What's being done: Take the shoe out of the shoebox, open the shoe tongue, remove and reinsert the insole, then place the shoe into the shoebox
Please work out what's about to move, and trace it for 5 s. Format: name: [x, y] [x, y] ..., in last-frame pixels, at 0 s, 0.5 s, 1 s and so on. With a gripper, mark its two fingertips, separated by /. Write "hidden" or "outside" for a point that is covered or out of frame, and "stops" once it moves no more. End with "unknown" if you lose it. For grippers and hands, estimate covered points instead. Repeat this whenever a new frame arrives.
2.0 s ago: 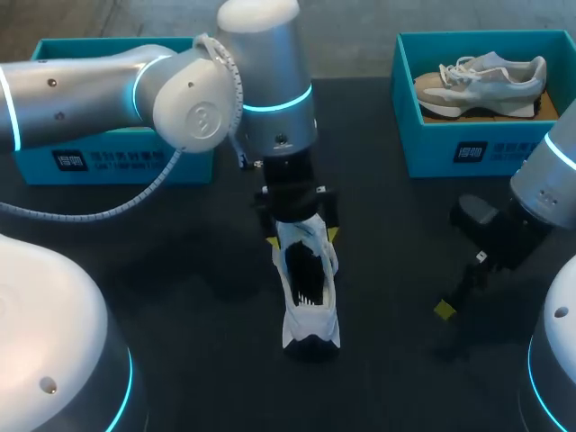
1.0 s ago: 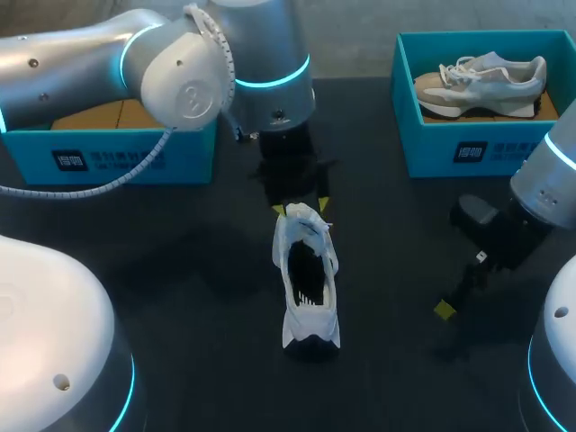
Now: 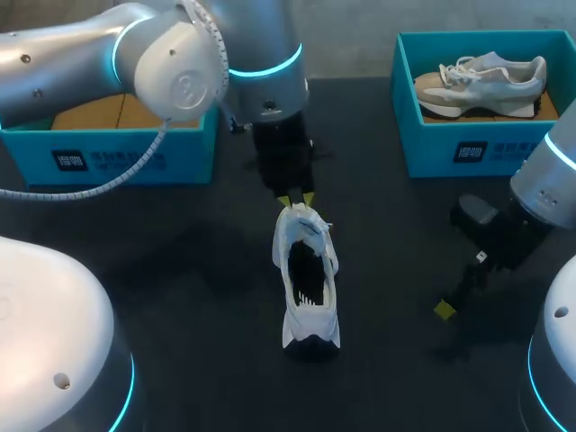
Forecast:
robot's left gripper: [304, 202]/[292, 204] [306, 225]/[295, 226] [302, 250]/[291, 251] [306, 250]/[296, 251] [306, 267]/[294, 268] [314, 253]/[300, 255] [316, 240]/[274, 255] [322, 235]/[269, 253] [330, 248]/[288, 281] [314, 242]/[294, 286] [311, 254]/[307, 304]

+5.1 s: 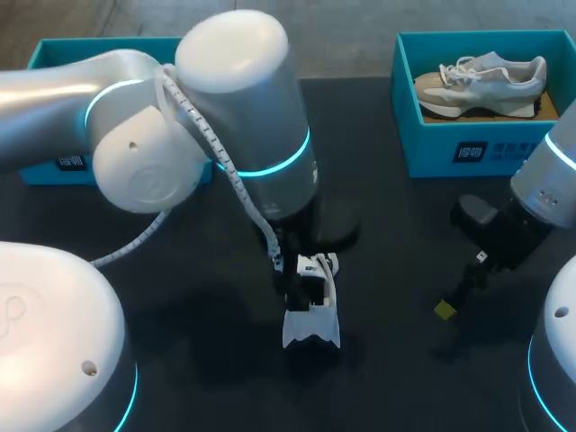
white sneaker with black logo: [306, 281] [306, 281] [306, 281] [306, 281] [306, 281] [306, 281] [295, 279] [294, 265] [291, 240] [287, 210] [282, 182]
robot's left gripper: [307, 259]/[305, 308] [303, 281]/[303, 329] [308, 296]/[308, 341] [314, 309]/[315, 350] [315, 318]/[318, 358] [311, 327]/[314, 354] [311, 336]/[312, 344] [311, 325]/[312, 333] [300, 296]/[301, 304] [290, 273]/[290, 281] [280, 240]/[279, 248]

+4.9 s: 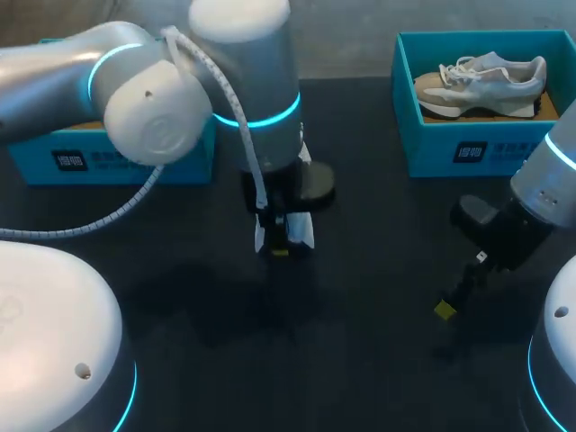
white sneaker with black logo: [283, 185] [279, 172] [288, 197] [298, 221] [303, 232] [299, 219] [288, 189] [272, 154] [253, 119] [231, 79] [220, 64]
robot's left gripper: [282, 245]/[282, 252] [276, 232]/[275, 239] [284, 277]/[282, 284] [289, 293]/[287, 299] [295, 294]/[293, 301] [294, 289]/[293, 296] [283, 254]/[282, 261] [264, 212]/[262, 218] [244, 176]/[242, 181] [222, 131]/[220, 137] [208, 114]/[207, 119]

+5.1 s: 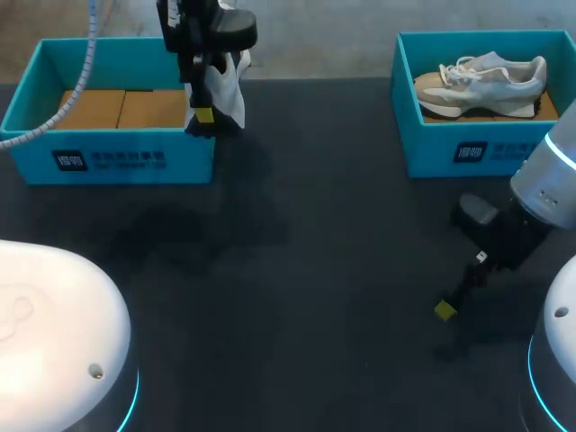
white sneaker with black logo: [218, 63] [189, 44] [149, 24] [116, 18] [106, 16] [104, 16] [104, 18] [104, 19] [100, 17] [96, 15] [93, 18]
robot's left gripper: [208, 114]/[207, 120] [179, 88]/[177, 93] [139, 65]/[137, 70] [104, 53]/[103, 58] [88, 49]/[86, 53] [74, 45]/[70, 49] [61, 37]/[54, 41] [48, 44]/[41, 47] [49, 42]/[42, 45] [40, 33]/[32, 36] [22, 30]/[13, 31]

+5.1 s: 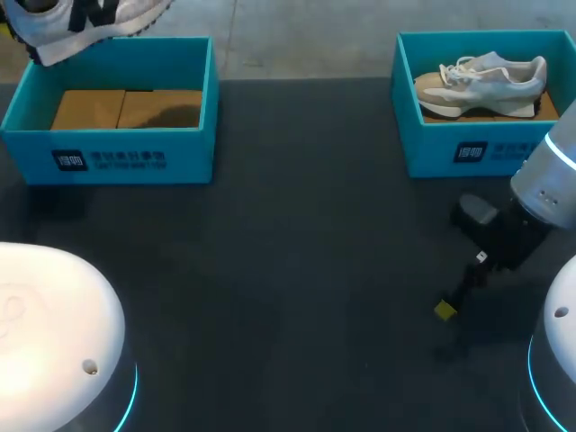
white sneaker with black logo: [92, 19] [96, 35] [99, 51] [101, 62] [99, 67] [100, 74] [106, 86] [111, 97] [114, 108] [118, 113] [120, 118]
robot's left gripper: [19, 33]/[10, 34] [15, 47]/[7, 47] [30, 54]/[22, 54] [27, 63]/[19, 62] [26, 68]/[19, 67] [28, 70]/[20, 69] [37, 83]/[30, 82] [40, 97]/[33, 95] [44, 111]/[37, 109] [47, 114]/[40, 113] [51, 121]/[44, 120]

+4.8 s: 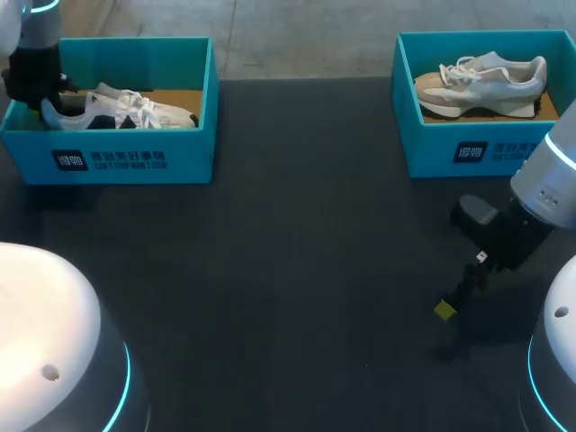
robot's left gripper: [50, 120]/[44, 119] [51, 125]/[44, 123] [55, 129]/[48, 128] [57, 132]/[50, 131] [62, 134]/[48, 131] [65, 126]/[45, 123] [75, 117]/[36, 111] [68, 98]/[27, 94] [55, 85]/[12, 81] [44, 90]/outside [45, 93]/outside

